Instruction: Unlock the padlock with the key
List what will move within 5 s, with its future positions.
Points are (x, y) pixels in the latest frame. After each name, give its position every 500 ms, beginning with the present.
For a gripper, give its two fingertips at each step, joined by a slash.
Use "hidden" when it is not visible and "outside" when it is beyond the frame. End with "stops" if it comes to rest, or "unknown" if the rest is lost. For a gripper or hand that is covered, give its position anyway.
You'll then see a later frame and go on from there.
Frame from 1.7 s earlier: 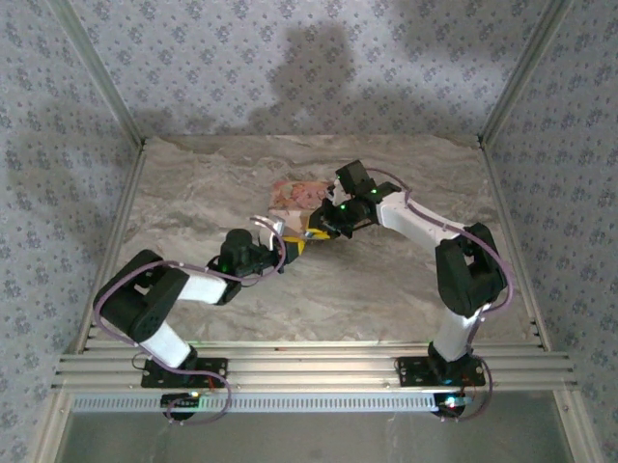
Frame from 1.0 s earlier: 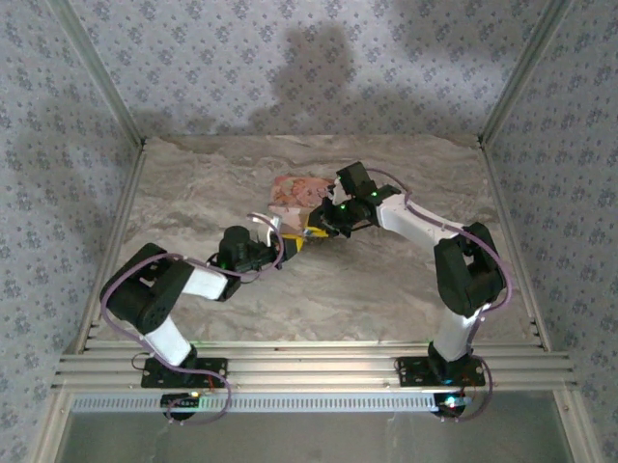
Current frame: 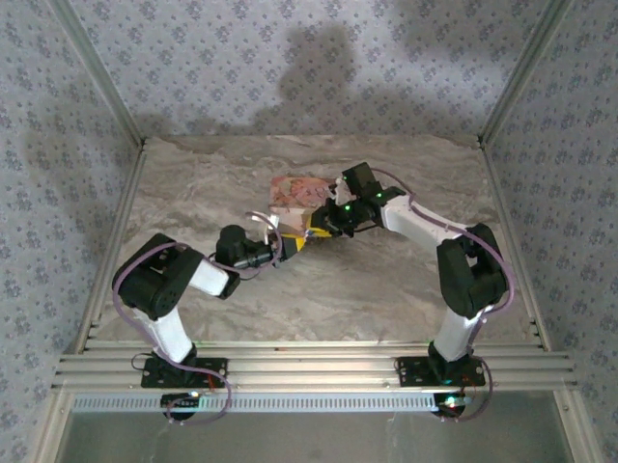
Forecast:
pink illustrated box: (312, 205) (314, 205) (317, 205) (324, 204) (327, 206) stops
small blue padlock: (310, 232) (311, 233) (312, 234) (316, 240) (316, 245) (315, 250) stops
robot's left gripper: (303, 239)/(303, 239) (305, 239)/(305, 239) (307, 239)/(307, 239) (309, 235)/(309, 235) (311, 253)/(311, 253) (312, 255)/(312, 255) (311, 255)/(311, 255) (311, 258)/(311, 258) (299, 253)/(306, 256) (302, 255)/(306, 256) (310, 253)/(313, 254)
robot's right gripper: (308, 229)/(311, 231) (309, 229)/(312, 231) (311, 231)/(313, 234) (308, 228)/(315, 234) (304, 249)/(318, 256) (316, 252)/(331, 260) (311, 244)/(325, 253) (313, 246)/(320, 251) (315, 247)/(317, 248) stops

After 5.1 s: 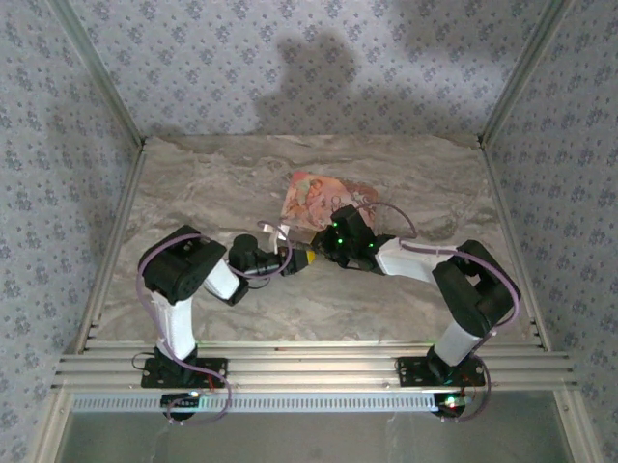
robot's left gripper: (311, 254)/(314, 254) (313, 254)/(313, 254) (316, 253)/(316, 253) (315, 256)/(316, 257) (315, 259)/(315, 259) (316, 261)/(317, 261) (315, 260)/(315, 260) (321, 263)/(322, 263) (313, 258)/(313, 258) (312, 259)/(312, 259) (308, 256)/(308, 257)
robot's right gripper: (314, 243)/(317, 246) (314, 244)/(317, 247) (316, 244)/(319, 247) (309, 243)/(323, 255) (311, 245)/(326, 256) (314, 248)/(326, 256) (319, 250)/(320, 251) (327, 254)/(328, 255) (317, 242)/(335, 254) (319, 246)/(334, 256) (308, 245)/(320, 254)

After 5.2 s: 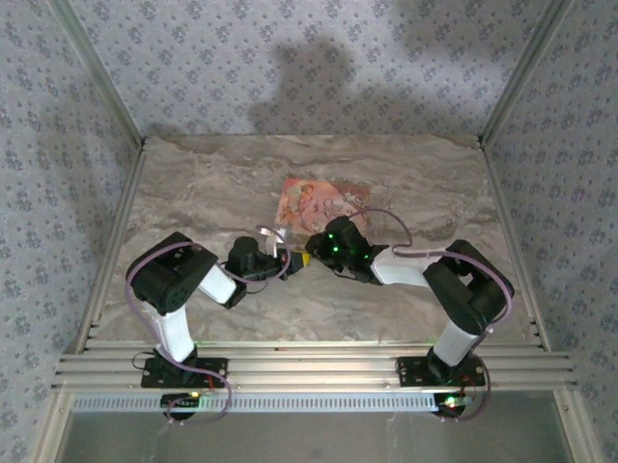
robot's left gripper: (308, 256)/(308, 256) (310, 260)/(311, 261) (312, 259)/(314, 260) (296, 246)/(302, 246) (303, 258)/(308, 254) stops
robot's right gripper: (308, 246)/(315, 251) (315, 250)/(315, 250) (318, 252)/(318, 252) (315, 251)/(315, 251) (314, 248)/(314, 248) (314, 247)/(314, 247) (313, 244)/(320, 251) (320, 245)/(331, 255) (328, 240)/(339, 250) (329, 243)/(338, 253) (341, 239)/(350, 249)

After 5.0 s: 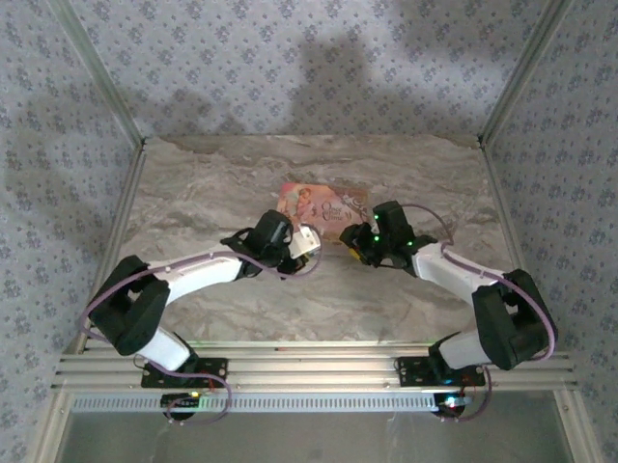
small blue padlock: (310, 256) hidden hidden hidden hidden hidden hidden hidden (237, 230) stops
robot's left gripper: (306, 257)/(306, 257) (315, 252)/(315, 253) (321, 245)/(321, 245) (324, 249)/(324, 249) (329, 248)/(329, 248) (332, 247)/(332, 247) (335, 237)/(335, 238) (255, 198)/(256, 198) (234, 228)/(235, 228) (210, 212)/(232, 211) (170, 207)/(206, 205)
robot's right gripper: (341, 239)/(350, 249) (358, 237)/(367, 246) (370, 237)/(378, 247) (372, 242)/(381, 251) (375, 246)/(384, 255) (382, 251)/(391, 260) (383, 250)/(392, 260) (349, 231)/(361, 238) (315, 223)/(328, 226) (384, 204)/(405, 212) (435, 213)/(469, 227)

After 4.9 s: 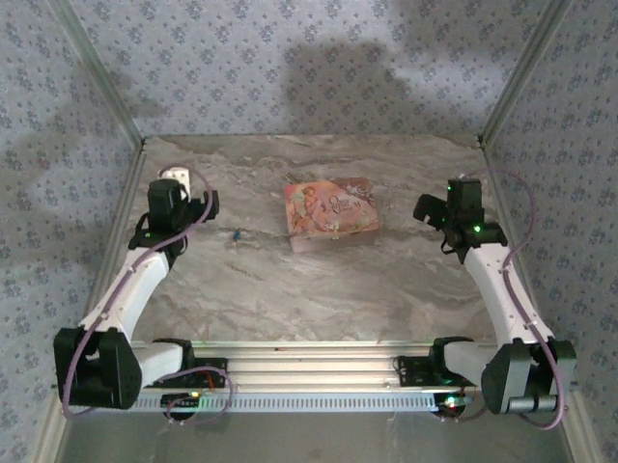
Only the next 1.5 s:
robot's left gripper: (173, 196)/(209, 194) (175, 226)/(208, 225) (180, 228)/(212, 226) (178, 221)/(210, 219)
robot's right gripper: (426, 206)/(460, 220) (428, 222)/(462, 232) (419, 224)/(452, 229) (417, 221)/(451, 225)

